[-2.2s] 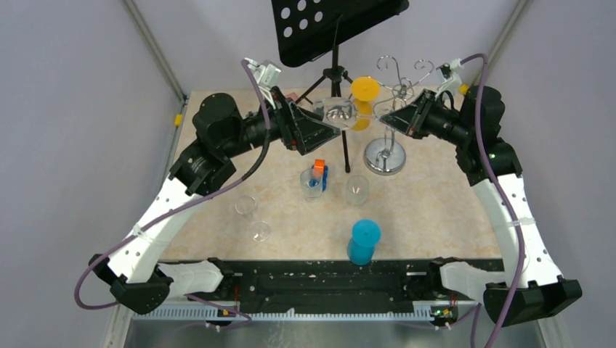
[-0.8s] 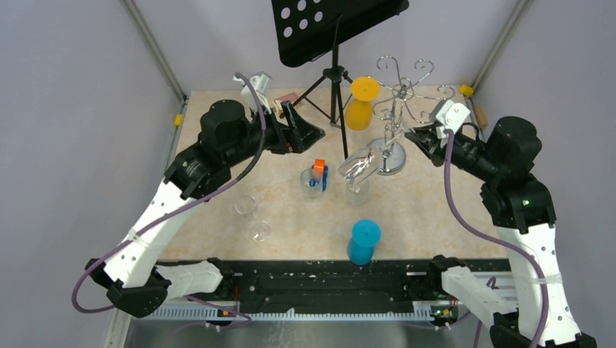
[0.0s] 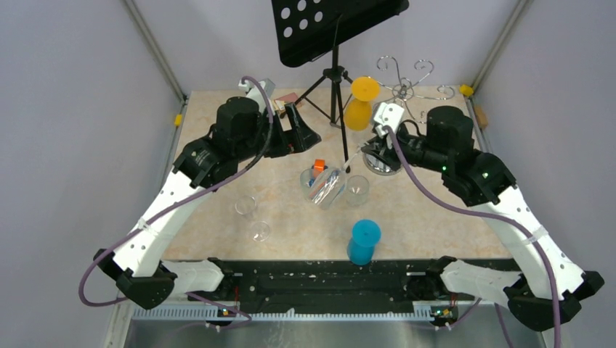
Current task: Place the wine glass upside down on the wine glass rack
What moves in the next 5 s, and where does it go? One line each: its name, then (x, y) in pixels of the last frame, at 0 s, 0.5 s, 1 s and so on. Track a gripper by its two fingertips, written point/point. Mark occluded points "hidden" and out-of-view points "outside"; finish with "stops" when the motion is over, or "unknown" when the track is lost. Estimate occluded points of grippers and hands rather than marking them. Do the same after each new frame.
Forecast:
clear wine glass: (333, 182) (326, 189) (342, 173) (342, 171) (342, 169) (343, 168) (342, 167) (341, 169) (341, 170) (338, 169) (331, 164)
robot's left gripper: (294, 142)/(319, 137) (298, 148)/(322, 139) (309, 158)/(329, 144) (322, 156)/(337, 138) (327, 149)/(338, 133) (340, 148)/(344, 141) (345, 152)/(347, 149) (344, 153)/(346, 152) stops
robot's right gripper: (363, 146)/(363, 145) (351, 157)/(351, 157) (356, 157)/(356, 157) (352, 155)/(352, 155) (348, 159)/(348, 158) (349, 159)/(349, 159) (349, 159)/(349, 159) (349, 160)/(349, 160) (349, 161)/(349, 160) (349, 164)/(350, 155) (340, 174)/(346, 148)

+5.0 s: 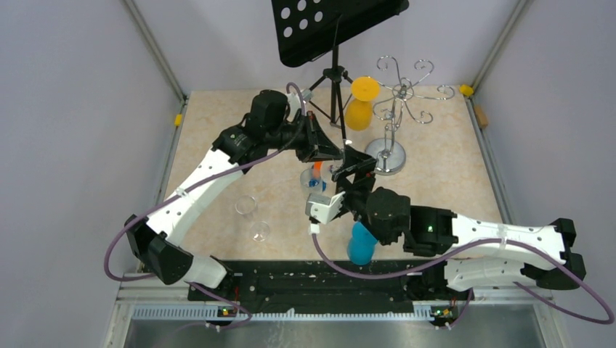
clear wine glass: (330, 163) (325, 156) (324, 153) (324, 154) (326, 155) (331, 155) (342, 149) (347, 149) stops
robot's left gripper: (343, 154)/(343, 154) (333, 147)/(333, 147) (331, 147)/(331, 147) (331, 148)/(331, 148) (334, 151)/(334, 151) (338, 149)/(338, 149) (344, 142)/(344, 142) (348, 141)/(348, 141) (348, 140)/(348, 140) (345, 140)/(348, 137) (334, 141)/(347, 132)
robot's right gripper: (338, 174)/(345, 148) (328, 185)/(341, 152) (332, 178)/(351, 145) (339, 166)/(362, 138) (344, 150)/(366, 137) (358, 133)/(370, 137) (357, 135)/(362, 139) (356, 136)/(357, 138) stops

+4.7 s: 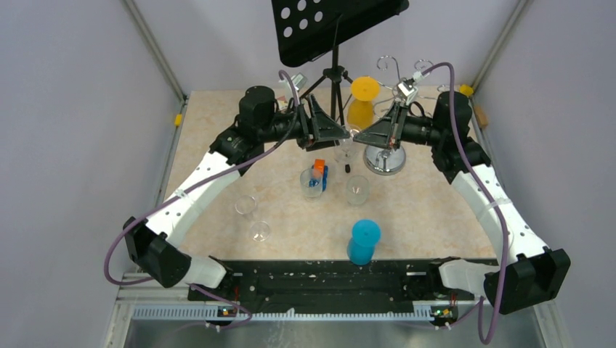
clear wine glass: (347, 148) (352, 148) (360, 153) (368, 162) (387, 162) (393, 145) (395, 131) (393, 127) (393, 126) (394, 123) (394, 120)
robot's left gripper: (340, 140)/(349, 133) (326, 142)/(342, 136) (301, 147)/(324, 149) (305, 155)/(331, 162) (311, 151)/(337, 162) (309, 150)/(336, 162) (304, 139)/(333, 149) (304, 132)/(333, 142) (306, 130)/(335, 139) (309, 129)/(338, 139) (312, 128)/(340, 138)
robot's right gripper: (355, 138)/(355, 138) (358, 139)/(358, 139) (363, 141)/(363, 141) (368, 151)/(368, 151) (384, 149)/(384, 149) (394, 133)/(394, 133) (400, 112)/(400, 112) (399, 111)/(399, 111) (400, 110)/(400, 110) (401, 103)/(401, 103) (401, 99)/(401, 99)

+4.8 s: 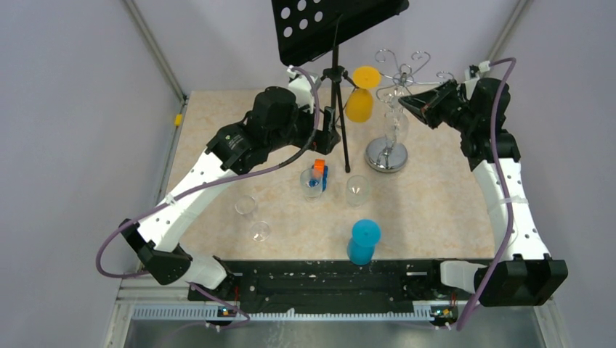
clear wine glass: (394, 118) (394, 123) (391, 128) (388, 130) (387, 128) (386, 128) (386, 128) (383, 131) (381, 132) (384, 133) (388, 135)
orange plastic goblet: (362, 94) (361, 101) (364, 104) stops
robot's right gripper: (401, 99)/(401, 99) (402, 104)/(402, 104) (404, 105)/(404, 105) (404, 104)/(404, 104) (401, 101)/(401, 101) (396, 101)/(396, 101) (393, 104)/(393, 104) (390, 105)/(390, 105) (388, 108)/(388, 108) (390, 113)/(390, 113) (394, 116)/(394, 116)

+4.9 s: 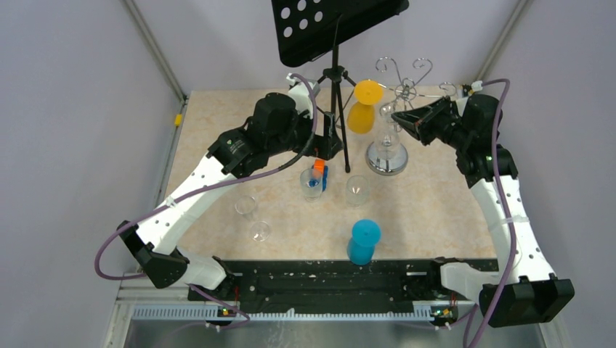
robot's left gripper: (315, 137)/(343, 145) (315, 137)/(343, 145) (315, 138)/(343, 146) (315, 138)/(342, 146) (315, 138)/(342, 146) (316, 136)/(343, 144) (316, 135)/(343, 144) (305, 138)/(333, 149) (273, 150)/(304, 156) (250, 169)/(281, 171) (251, 194)/(273, 197)
robot's right gripper: (393, 116)/(393, 116) (397, 116)/(397, 116) (401, 113)/(401, 113) (402, 113)/(402, 113) (403, 110)/(405, 116) (403, 94)/(414, 115) (405, 101)/(418, 122) (414, 113)/(432, 132) (416, 145)/(438, 162) (415, 162)/(438, 178) (411, 167)/(434, 182)

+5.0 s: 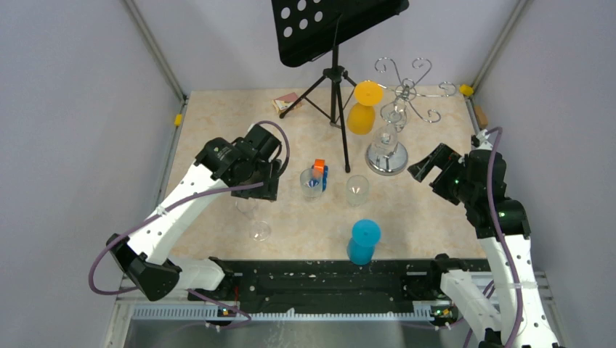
clear champagne flute: (251, 215) (253, 214) (256, 213) (270, 192) (288, 167) (306, 143) (322, 131) (339, 119) (344, 117) stops
robot's left gripper: (251, 196)/(273, 198) (258, 212)/(264, 213) (261, 210)/(265, 211) (269, 191)/(274, 192) (279, 166)/(284, 167) (299, 145)/(303, 146) (315, 128)/(318, 129) (328, 122)/(331, 124) (332, 122)/(335, 123) (333, 122)/(336, 123) (325, 120)/(340, 128)
robot's right gripper: (411, 167)/(434, 183) (410, 168)/(432, 183) (410, 168)/(432, 183) (411, 165)/(434, 180) (415, 153)/(439, 167) (408, 139)/(429, 149) (395, 129)/(410, 133) (390, 118)/(397, 121) (390, 112)/(392, 113) stops

